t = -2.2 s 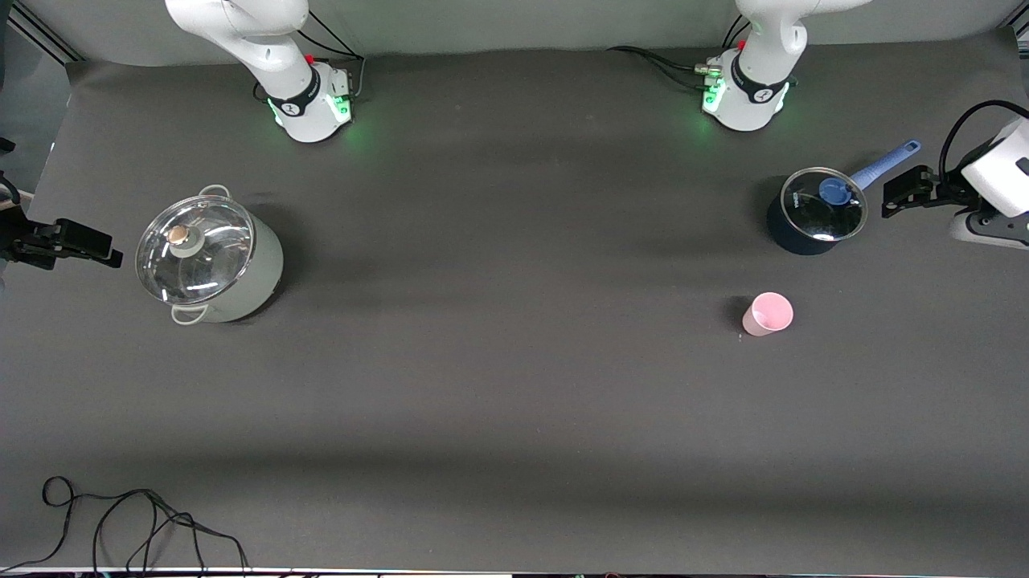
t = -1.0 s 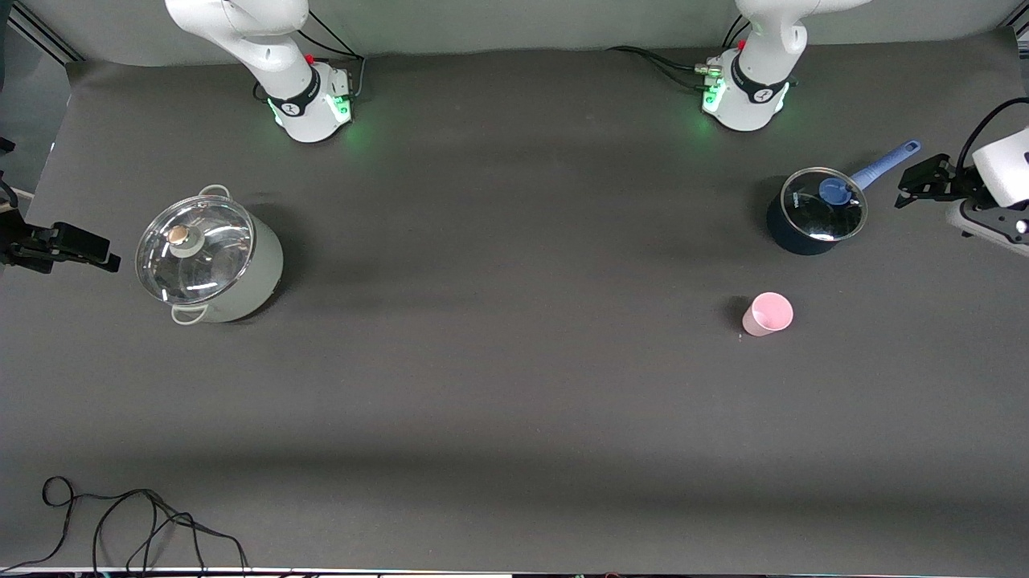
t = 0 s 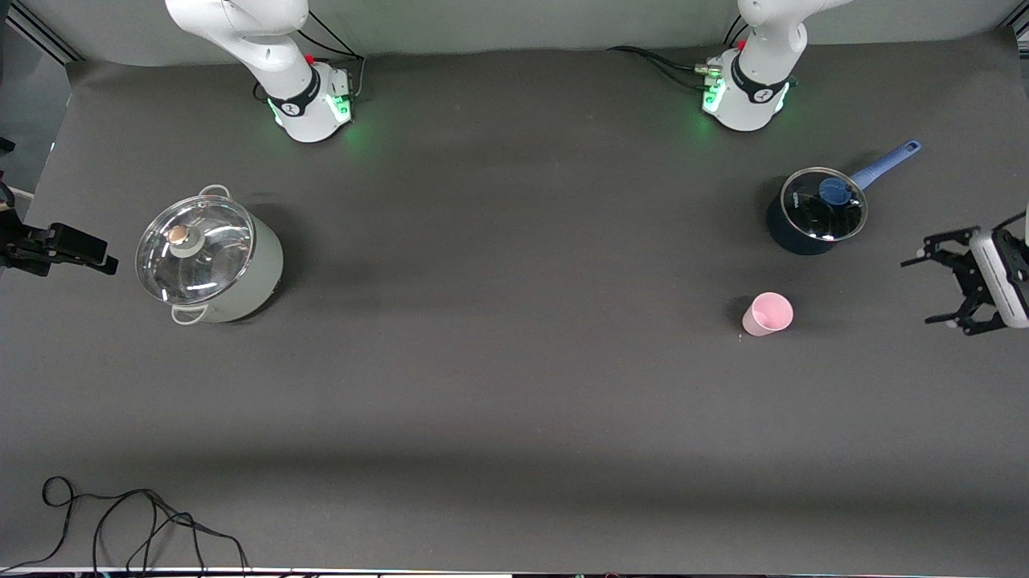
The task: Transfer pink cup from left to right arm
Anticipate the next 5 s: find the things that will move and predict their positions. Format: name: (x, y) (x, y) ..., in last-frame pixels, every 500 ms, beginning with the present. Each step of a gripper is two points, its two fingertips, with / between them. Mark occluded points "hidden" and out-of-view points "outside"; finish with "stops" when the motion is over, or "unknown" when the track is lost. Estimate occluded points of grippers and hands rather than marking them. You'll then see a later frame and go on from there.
pink cup: (769, 315) (769, 315) (769, 315) (769, 315) (769, 315) (769, 315) (764, 317) (756, 326) (720, 349) (656, 381) (582, 377)
robot's left gripper: (905, 268)/(927, 320) (859, 300)/(870, 347) (814, 299)/(820, 342) (788, 290)/(791, 330) (778, 293)/(782, 333) (754, 298)/(758, 339) (742, 306)/(745, 339) (738, 313)/(741, 342) (707, 341)/(712, 372) (628, 378)/(638, 412) (570, 391)/(586, 429)
robot's right gripper: (51, 269)/(113, 268) (57, 270)/(117, 268) (59, 270)/(119, 268) (61, 270)/(120, 269) (61, 270)/(121, 269) (62, 271)/(121, 269) (63, 272)/(123, 270) (64, 272)/(123, 271) (65, 273)/(124, 272) (81, 267)/(132, 278) (114, 254)/(151, 287)

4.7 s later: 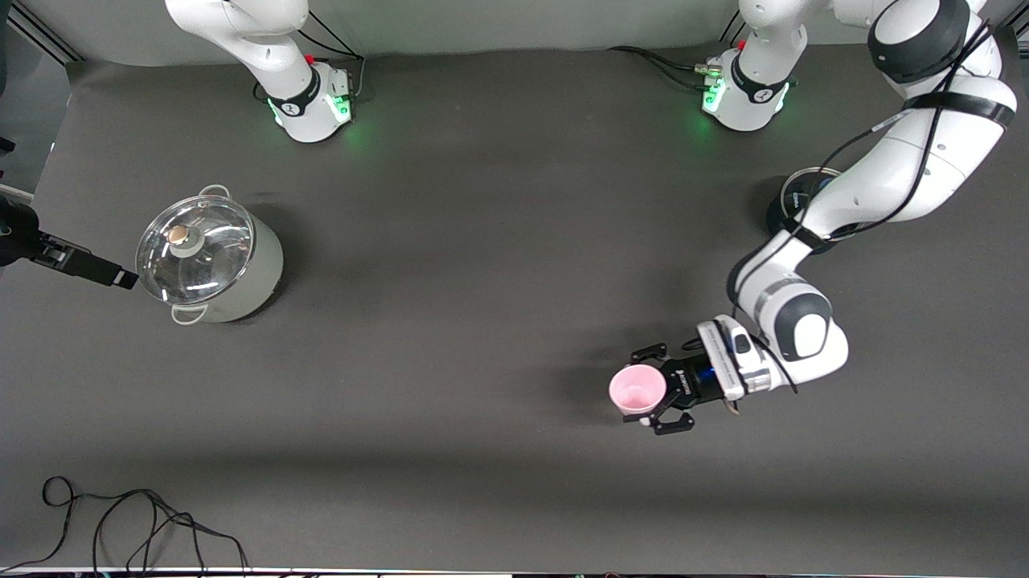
pink cup: (637, 390) (556, 371) (477, 346) (409, 290) (396, 283) (396, 283) (396, 283) (396, 283) (395, 282) (393, 282) (390, 295)
robot's left gripper: (610, 385)/(622, 421) (543, 387)/(561, 425) (452, 345)/(473, 381) (387, 291)/(408, 325) (377, 289)/(399, 323) (376, 289)/(398, 323) (376, 289)/(398, 323) (376, 289)/(398, 323) (375, 288)/(397, 323) (374, 287)/(395, 321) (375, 279)/(408, 329)
robot's right gripper: (87, 262)/(133, 282) (115, 253)/(151, 288) (116, 253)/(152, 288) (199, 243)/(235, 281) (258, 218)/(282, 264) (326, 193)/(359, 235) (349, 224)/(380, 268) (357, 240)/(386, 284) (374, 258)/(388, 280) (382, 269)/(383, 271) (381, 275)/(382, 277)

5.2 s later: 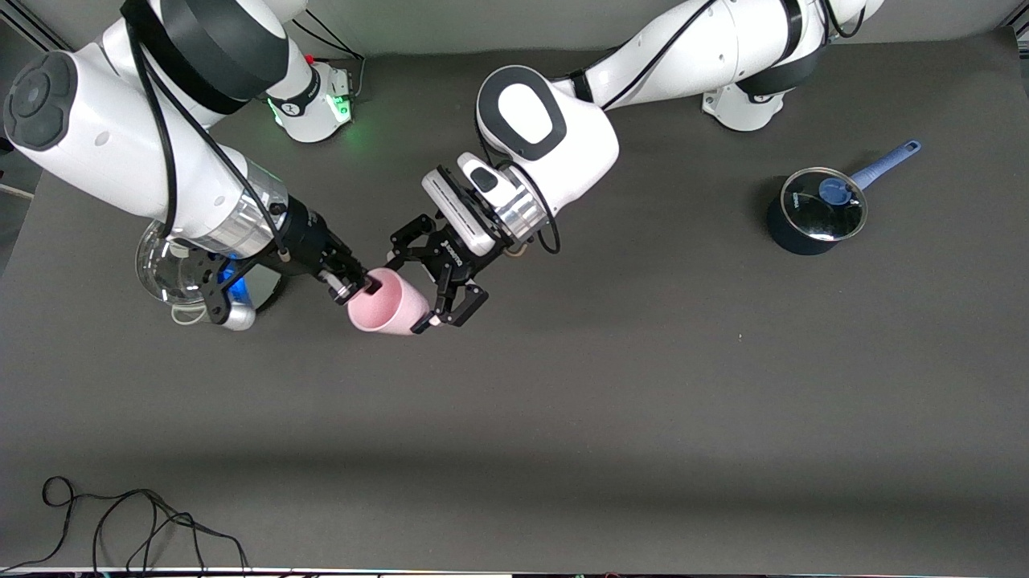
pink cup: (389, 302) (309, 364) (151, 380) (77, 355) (119, 384) (174, 412) (199, 417) stops
robot's left gripper: (377, 281)/(411, 331) (414, 326)/(445, 378) (533, 364)/(547, 422) (685, 319)/(677, 374) (782, 242)/(777, 302) (851, 219)/(877, 280) (836, 229)/(900, 266) (841, 224)/(913, 238) (862, 223)/(936, 225) (852, 222)/(925, 225) (849, 222)/(921, 226)
robot's right gripper: (375, 285)/(376, 287) (297, 346)/(298, 348) (129, 372)/(131, 373) (38, 353)/(41, 353) (101, 388)/(103, 388) (157, 415)/(159, 414) (181, 418)/(183, 418) (171, 422)/(195, 421) (133, 415)/(179, 412) (79, 365)/(132, 364) (82, 314)/(137, 315)

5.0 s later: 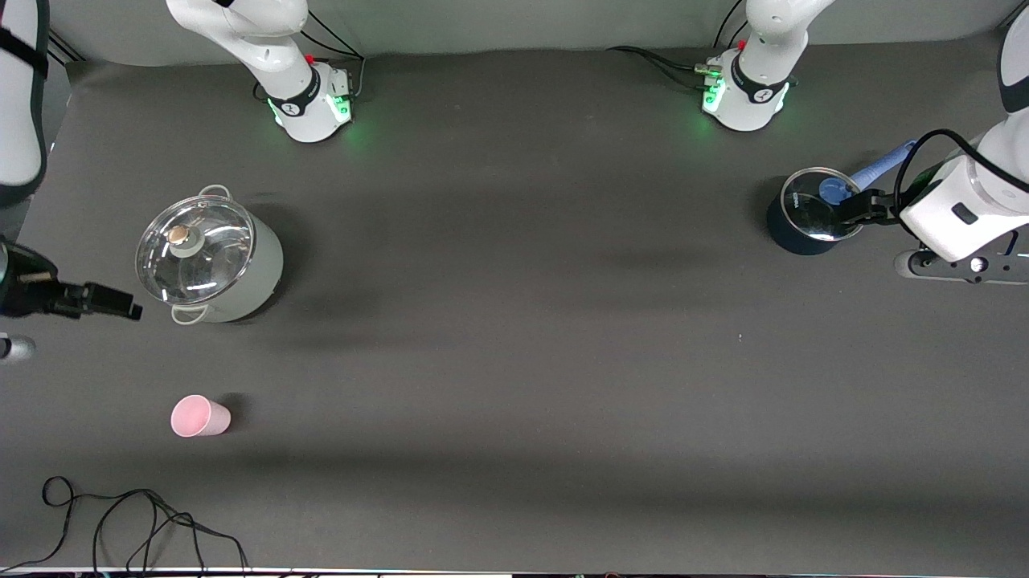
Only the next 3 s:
robot's left gripper: (849, 222)/(921, 226) (849, 229)/(919, 231) (844, 231)/(914, 228) (858, 227)/(927, 225) (867, 218)/(934, 219) (886, 235)/(956, 242) (885, 243)/(955, 250)
robot's right gripper: (82, 311)/(137, 313) (79, 279)/(135, 283) (76, 266)/(133, 269) (82, 257)/(140, 259) stops

